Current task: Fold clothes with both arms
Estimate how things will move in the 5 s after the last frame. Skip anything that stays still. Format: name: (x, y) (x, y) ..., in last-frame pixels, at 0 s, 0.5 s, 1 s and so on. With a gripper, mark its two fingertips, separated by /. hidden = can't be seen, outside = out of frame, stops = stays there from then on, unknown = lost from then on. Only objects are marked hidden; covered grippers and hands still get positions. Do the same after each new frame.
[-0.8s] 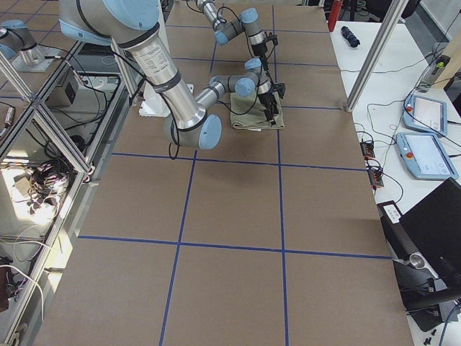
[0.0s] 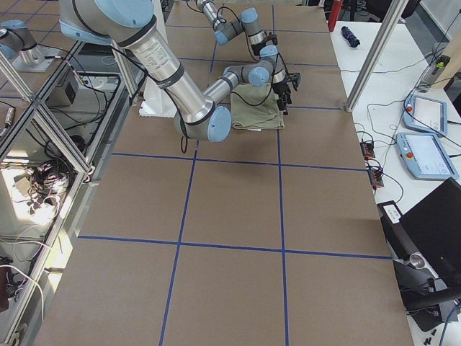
robot's left gripper: (267, 71)/(268, 77) (267, 71)/(268, 77) (267, 71)/(268, 77) (267, 71)/(268, 77) (267, 72)/(267, 77) (266, 73)/(267, 79) (270, 81)/(273, 84) (273, 84)/(276, 86) (273, 84)/(275, 86) (273, 85)/(275, 86) (277, 83)/(277, 83)
robot's right gripper: (287, 103)/(283, 114) (280, 106)/(277, 113) (279, 107)/(277, 111) (280, 110)/(280, 110) (284, 114)/(284, 114) (286, 106)/(284, 112) (285, 95)/(282, 106) stops

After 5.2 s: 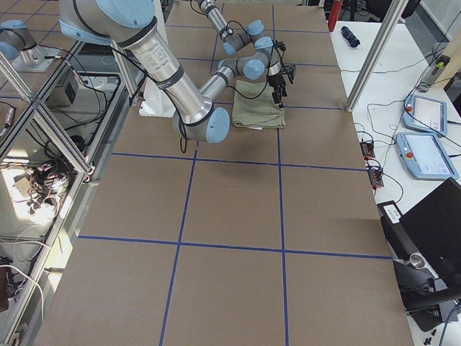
robot's left gripper: (279, 81)/(279, 81) (280, 80)/(280, 81) (277, 63)/(277, 67) (276, 28)/(272, 36) outside/(266, 5) outside/(257, 3) outside stops
robot's right gripper: (285, 97)/(282, 108) (285, 98)/(282, 109) (287, 100)/(286, 110) (295, 123)/(299, 136) (286, 176)/(294, 195) (258, 216)/(260, 240) (254, 220)/(253, 245) (250, 223)/(249, 248) stops

